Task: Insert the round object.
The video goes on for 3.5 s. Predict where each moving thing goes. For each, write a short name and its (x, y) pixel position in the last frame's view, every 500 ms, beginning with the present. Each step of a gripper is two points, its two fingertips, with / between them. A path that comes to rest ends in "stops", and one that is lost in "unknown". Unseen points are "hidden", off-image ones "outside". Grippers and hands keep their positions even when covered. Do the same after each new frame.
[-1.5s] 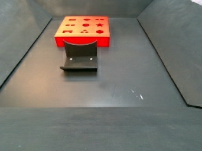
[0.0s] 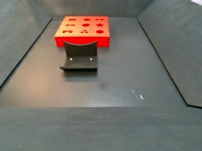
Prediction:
green cylinder peg: hidden (84, 4) (84, 7) (84, 9) (83, 11) (84, 13) stops
robot gripper: outside outside outside (79, 3)/(88, 3) (78, 7)/(87, 7) (79, 10)/(88, 10) stops

